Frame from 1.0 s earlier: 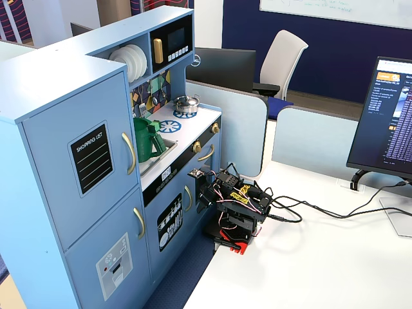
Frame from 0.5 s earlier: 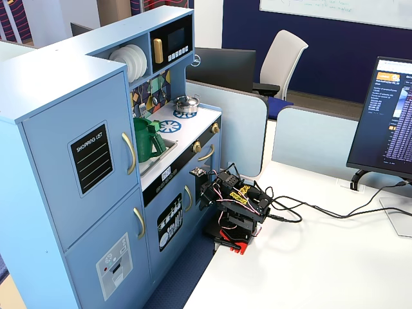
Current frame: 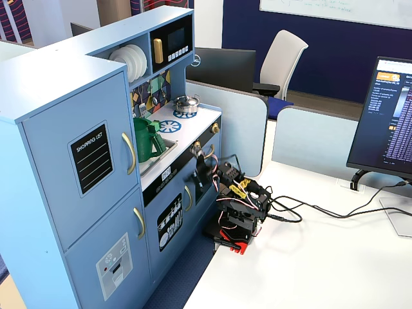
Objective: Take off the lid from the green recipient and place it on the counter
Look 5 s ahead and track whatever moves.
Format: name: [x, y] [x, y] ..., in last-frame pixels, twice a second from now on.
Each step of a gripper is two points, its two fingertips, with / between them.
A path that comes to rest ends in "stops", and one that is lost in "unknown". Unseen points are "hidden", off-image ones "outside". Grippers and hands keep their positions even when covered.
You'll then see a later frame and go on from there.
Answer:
green lid: [141, 125] [141, 125] [141, 125] [141, 125] [141, 125] [141, 124] [143, 120] [146, 113] [162, 114] [172, 118] [173, 125]
black robot gripper: [184, 181]/[189, 177] [163, 151]/[174, 140] [154, 143]/[167, 129] [147, 137]/[161, 123] [143, 134]/[157, 121] [145, 130]/[155, 121] [148, 123]/[156, 117] [152, 115]/[160, 109] [168, 116]/[177, 112] [177, 120]/[186, 116] [176, 127]/[186, 122]

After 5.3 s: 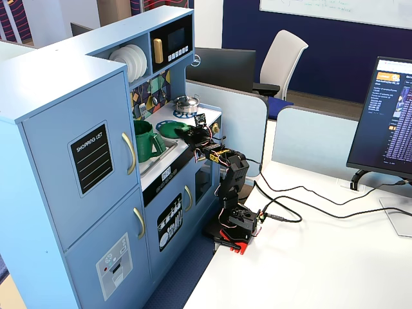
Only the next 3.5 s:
black robot gripper: [175, 131]/[185, 126] [173, 127]/[191, 121] [186, 141]/[195, 137] [187, 175]/[190, 174] [194, 210]/[196, 208] [198, 214]/[200, 212] stops

